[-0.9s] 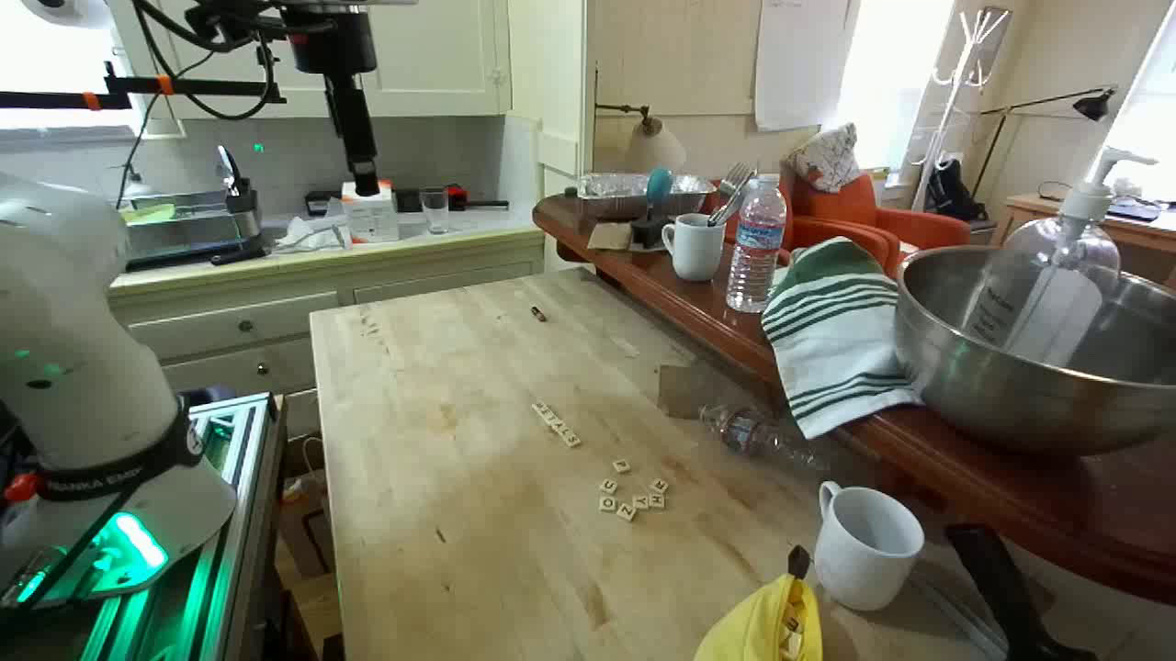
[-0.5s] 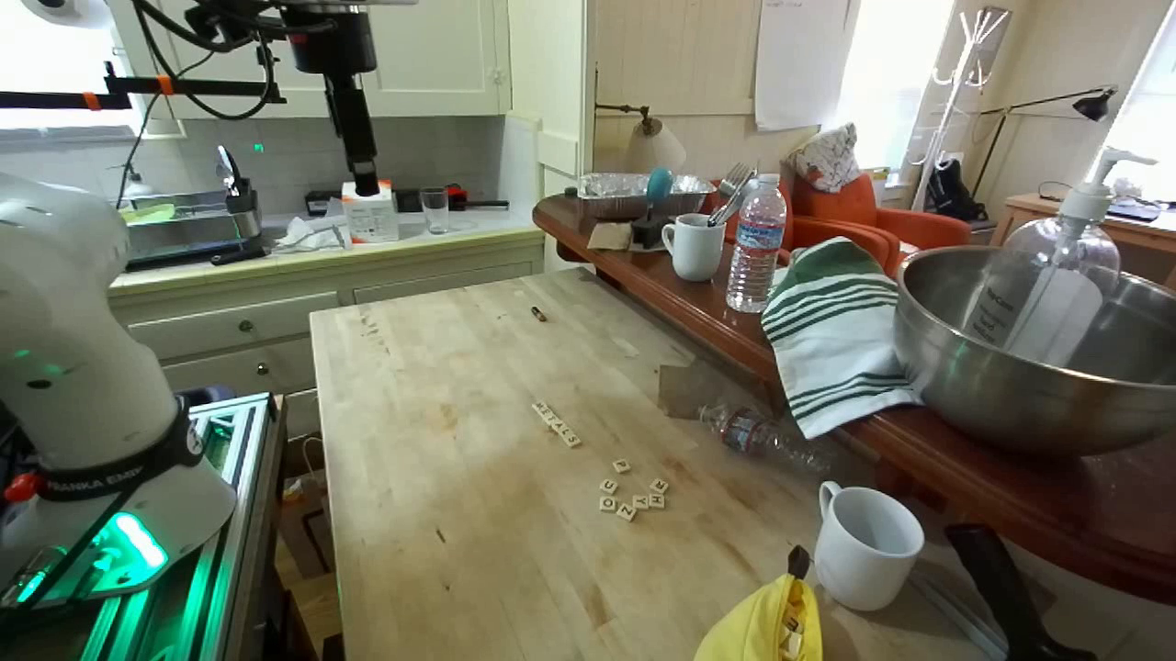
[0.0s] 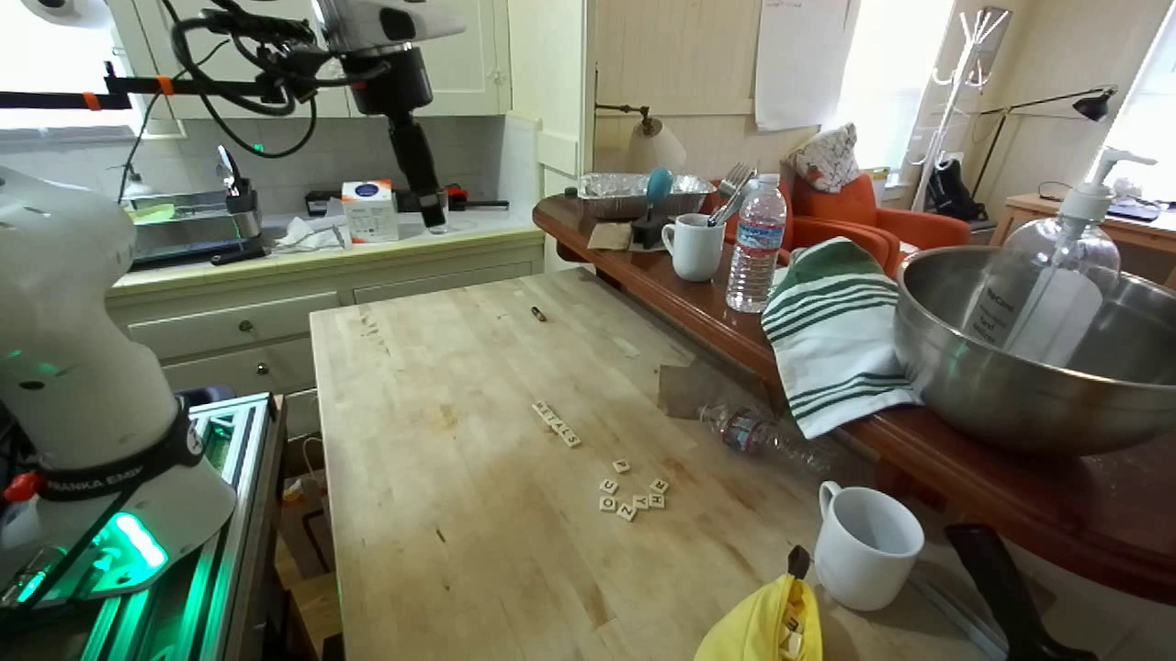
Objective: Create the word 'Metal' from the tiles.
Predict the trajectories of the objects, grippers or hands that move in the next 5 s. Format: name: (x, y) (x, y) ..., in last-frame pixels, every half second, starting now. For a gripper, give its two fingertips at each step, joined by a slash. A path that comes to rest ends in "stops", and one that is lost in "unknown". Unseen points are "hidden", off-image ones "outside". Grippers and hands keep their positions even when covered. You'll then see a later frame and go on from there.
gripper: (438, 227)/(429, 205) (491, 298)/(477, 269) (510, 349)/(496, 314) (508, 361)/(490, 327) (517, 412)/(488, 376) (544, 437)/(515, 402) (552, 431)/(523, 396) (562, 430)/(549, 415) (562, 427)/(562, 427) (566, 432)/(565, 432) (571, 438)/(571, 438)

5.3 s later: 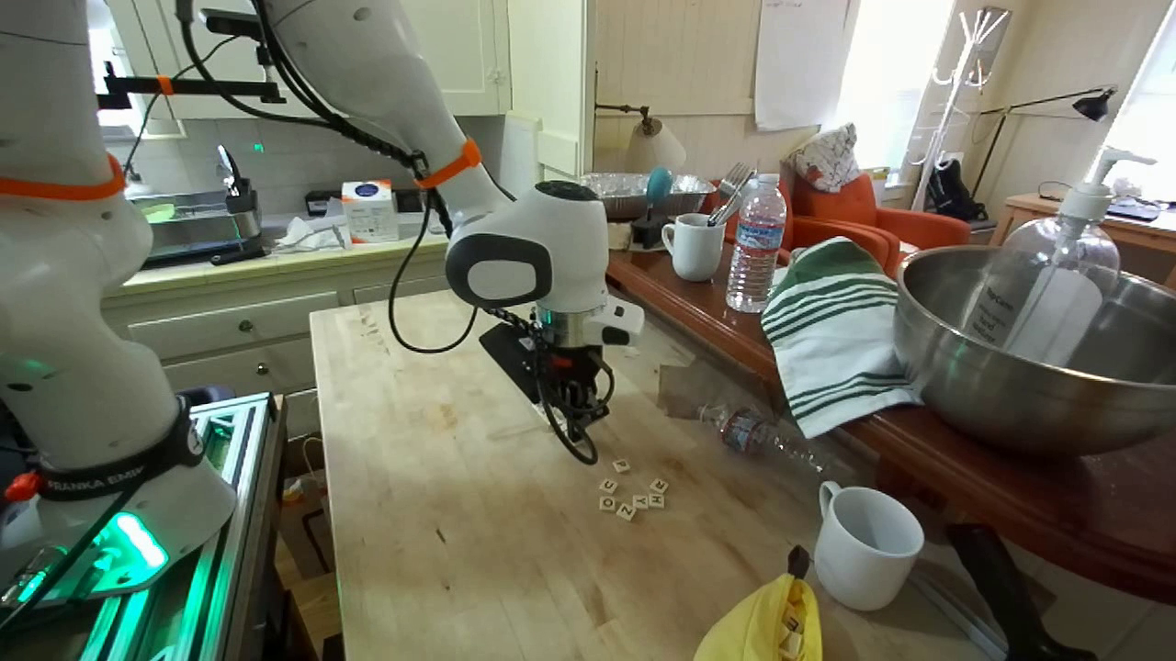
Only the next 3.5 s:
cream letter tile: (577, 442) (597, 452) (621, 478) (631, 491) stops
gripper: (577, 438)/(576, 438) (594, 445)/(594, 445) (620, 474)/(619, 473) (632, 491)/(632, 491) (632, 455)/(632, 455) (611, 426)/(602, 415) (583, 418)/(558, 389) (571, 413)/(541, 380)

